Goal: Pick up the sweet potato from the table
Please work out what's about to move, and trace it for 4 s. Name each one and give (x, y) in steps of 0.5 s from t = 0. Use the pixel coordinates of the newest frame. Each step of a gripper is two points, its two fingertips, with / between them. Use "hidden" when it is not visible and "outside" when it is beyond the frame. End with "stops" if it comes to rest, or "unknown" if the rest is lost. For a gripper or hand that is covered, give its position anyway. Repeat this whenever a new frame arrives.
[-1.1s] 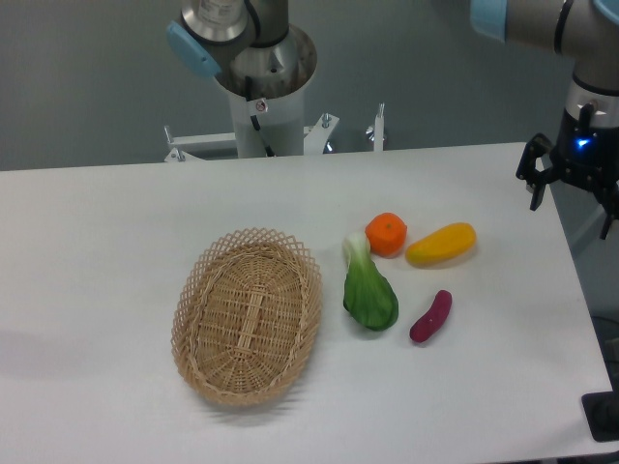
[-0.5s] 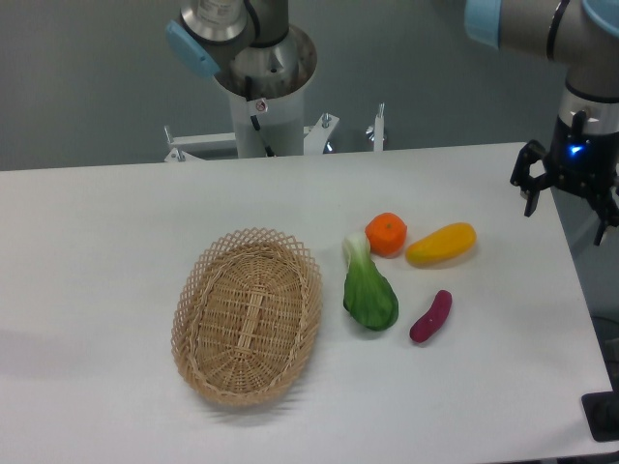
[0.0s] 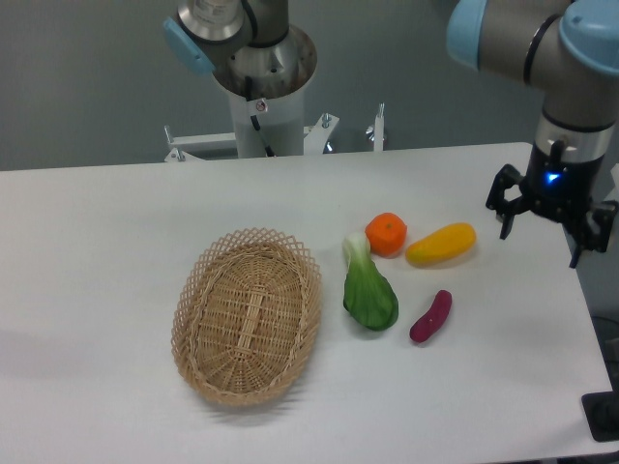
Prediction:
purple sweet potato: (431, 316) (431, 316) (431, 316) (431, 316) (431, 316) (431, 316) (438, 313) (467, 298) (509, 255)
gripper: (571, 263)/(506, 237) (521, 309)/(462, 280) (488, 325)/(436, 297) (463, 318)/(417, 291) (450, 325)/(407, 297) (444, 330)/(412, 310) (439, 324)/(429, 318) (477, 311)/(465, 302) (519, 269)/(503, 259)

